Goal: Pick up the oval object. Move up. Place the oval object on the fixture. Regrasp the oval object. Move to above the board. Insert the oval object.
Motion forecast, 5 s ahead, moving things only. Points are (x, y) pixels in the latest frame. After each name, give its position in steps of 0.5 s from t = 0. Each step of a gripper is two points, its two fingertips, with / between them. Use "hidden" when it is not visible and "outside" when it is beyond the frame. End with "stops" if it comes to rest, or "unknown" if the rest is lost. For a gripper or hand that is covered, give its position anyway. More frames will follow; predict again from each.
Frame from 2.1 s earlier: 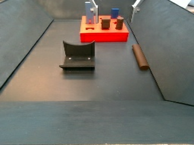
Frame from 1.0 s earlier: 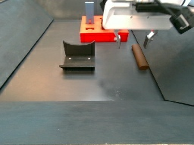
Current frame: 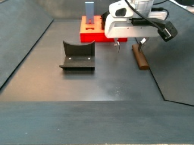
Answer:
brown oval peg: (140, 57) (140, 57) (140, 57) (138, 57) (137, 57) (137, 57) (137, 54) (139, 45) (143, 33) (148, 19) (145, 11)
gripper: (119, 51)/(138, 50) (126, 46)/(145, 45) (121, 49)/(139, 49) (120, 51)/(137, 51) (126, 52)/(134, 52) (127, 51)/(135, 51) (127, 48)/(136, 48) (129, 40)/(138, 40) (131, 29)/(140, 29) (135, 15)/(145, 15) (132, 7)/(142, 8)

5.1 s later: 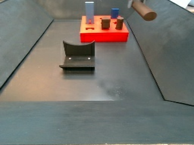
brown oval peg: (144, 10) (131, 8) (120, 6) (110, 12) (99, 19) (91, 20) (84, 22) (81, 31) (81, 43) (81, 46) (81, 46)
gripper: (129, 7)/(140, 7) (119, 5)/(129, 5) (109, 4)/(120, 4) (100, 8)/(110, 9) (91, 10)/(102, 10) (84, 9)/(94, 9) (77, 8)/(88, 8) (75, 19)/(86, 18) (76, 34)/(85, 34) (69, 30)/(90, 30) (66, 12)/(90, 12)

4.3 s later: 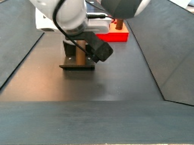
gripper: (70, 35)/(91, 35) (67, 19)/(90, 20) (68, 8)/(92, 8) (82, 8)/(106, 8) (97, 11)/(120, 12) (100, 28)/(119, 31) (101, 31)/(118, 35) (102, 33)/(115, 35) (103, 35)/(111, 32) (107, 37)/(109, 29) (109, 38)/(109, 29)

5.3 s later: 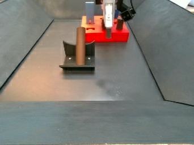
brown oval peg: (81, 46) (81, 46) (81, 46) (81, 46) (81, 46) (81, 46) (80, 42) (83, 28) (87, 11) (88, 2) hidden
gripper: (109, 38)/(110, 29) (106, 37)/(107, 28) (99, 37)/(99, 28) (92, 37)/(91, 28) (88, 37)/(86, 28) (84, 37)/(81, 28) (81, 34)/(79, 29) (84, 19)/(82, 13) outside outside outside

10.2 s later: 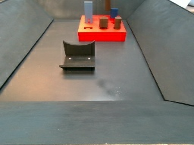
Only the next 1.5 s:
brown oval peg: (108, 1) (104, 2) (102, 5) (102, 7)

